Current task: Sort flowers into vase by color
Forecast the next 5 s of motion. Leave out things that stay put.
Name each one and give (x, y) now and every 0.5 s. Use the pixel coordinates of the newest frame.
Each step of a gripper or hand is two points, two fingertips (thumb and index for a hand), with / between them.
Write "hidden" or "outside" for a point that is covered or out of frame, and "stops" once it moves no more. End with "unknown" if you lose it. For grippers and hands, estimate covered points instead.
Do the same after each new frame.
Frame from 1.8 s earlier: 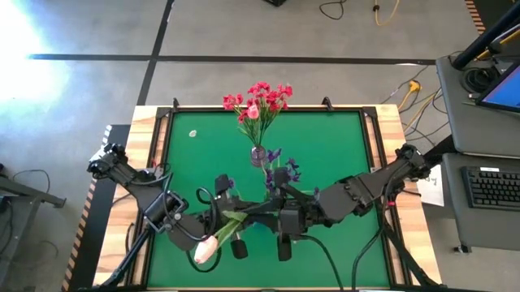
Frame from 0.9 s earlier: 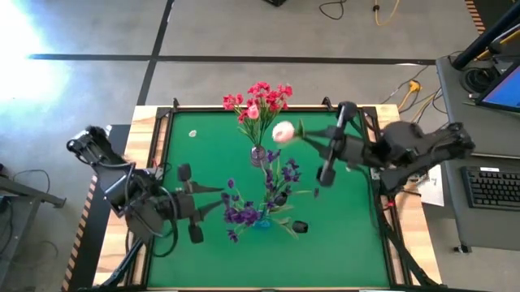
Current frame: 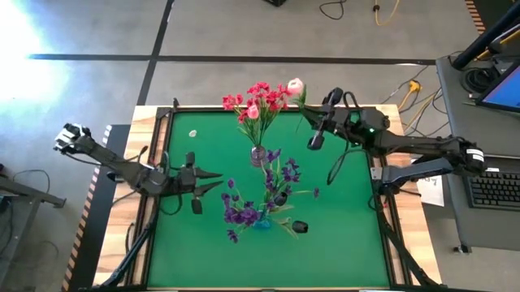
pale pink tulip: (298, 96) (300, 81) (293, 90) (283, 97) (274, 106) (270, 110) (268, 111) (266, 114) (264, 118) stops
robot's left gripper: (222, 177)/(222, 182) (230, 165)/(231, 169) (234, 158)/(235, 162) (242, 158)/(243, 162) (245, 160)/(246, 164) (251, 156)/(253, 163) (248, 152)/(256, 163) (249, 147)/(259, 164) stops
robot's right gripper: (299, 106)/(299, 106) (296, 98)/(296, 98) (288, 104)/(288, 104) (278, 114)/(278, 114) (271, 120)/(271, 120) (271, 120)/(271, 120) (269, 122)/(269, 122) (269, 122)/(269, 122) (267, 124)/(267, 124) stops

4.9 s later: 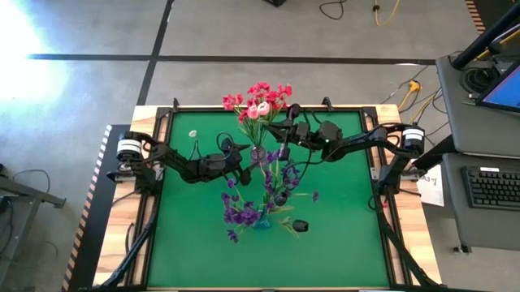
pale pink tulip: (262, 119) (260, 119) (257, 122) (254, 124) (251, 124) (236, 121) (229, 121) stops
robot's right gripper: (265, 124)/(265, 124) (264, 125)/(264, 125) (262, 125)/(262, 125) (260, 127)/(260, 127) (259, 129)/(259, 129) (258, 134)/(259, 127) (257, 139)/(259, 131) (267, 144)/(268, 136) (280, 126)/(283, 116) (266, 113)/(271, 99) (248, 113)/(253, 97)

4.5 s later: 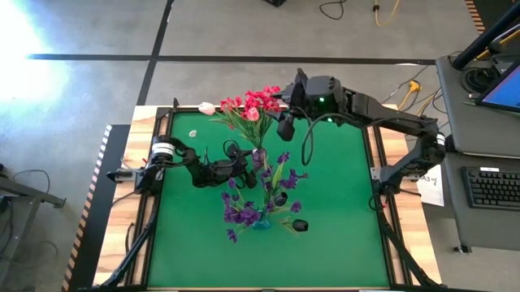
robot's left gripper: (256, 151)/(263, 163) (256, 152)/(263, 164) (256, 153)/(263, 165) (254, 153)/(261, 166) (247, 152)/(255, 164) (245, 151)/(252, 163) (246, 151)/(253, 163) (246, 152)/(253, 164) (248, 152)/(255, 165) (252, 152)/(258, 165) (255, 154)/(261, 167)
robot's right gripper: (266, 113)/(271, 99) (248, 113)/(253, 97) (245, 115)/(249, 98) (270, 115)/(274, 100) (293, 125)/(299, 112) (296, 146)/(301, 134) (281, 157)/(286, 143) (267, 164)/(271, 150) (262, 162)/(267, 148) (261, 165)/(265, 150) (258, 164)/(262, 149)

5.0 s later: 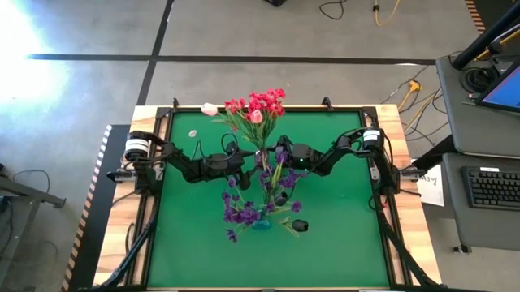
robot's left gripper: (255, 154)/(261, 167) (253, 154)/(258, 168) (236, 139)/(242, 153) (231, 121)/(240, 134) stops

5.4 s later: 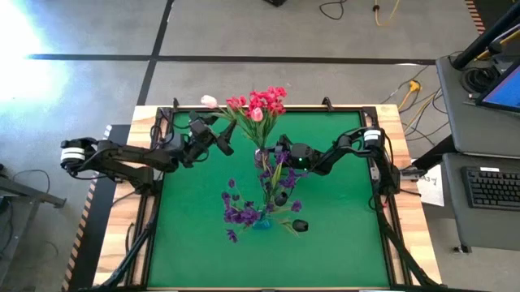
pale pink tulip: (230, 114) (230, 116) (231, 119) (236, 118) (239, 112) (237, 113) (241, 123) (240, 130) (238, 116) (238, 109) (238, 105)
robot's left gripper: (225, 110)/(236, 121) (231, 113)/(238, 121) (237, 120)/(240, 124) (247, 125)/(248, 127) (251, 122)/(252, 124) (249, 120)/(253, 125) (253, 127)/(253, 127) (255, 130)/(255, 130) (253, 128)/(253, 128) (252, 128)/(253, 129) (249, 123)/(253, 130)

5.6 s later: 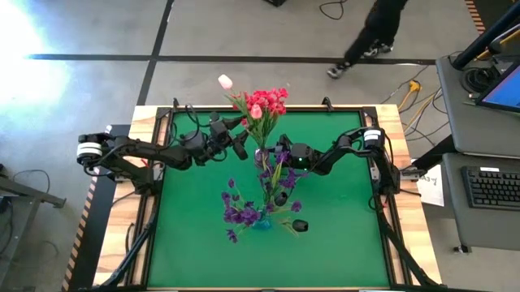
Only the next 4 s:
pale pink tulip: (238, 101) (238, 102) (237, 104) (247, 121) (241, 131) (243, 128) (244, 131) (246, 126) (242, 124)
hand on the left: outside outside outside outside outside (338, 0)/(334, 2) outside (340, 0)/(336, 2) (330, 10)/(327, 15)
robot's left gripper: (247, 117)/(254, 125) (243, 115)/(251, 123) (251, 115)/(257, 121) (256, 123)/(256, 124) (259, 131)/(259, 131) (259, 130)/(259, 130) (261, 134)/(261, 134) (259, 132)/(260, 134) (253, 128)/(257, 135)

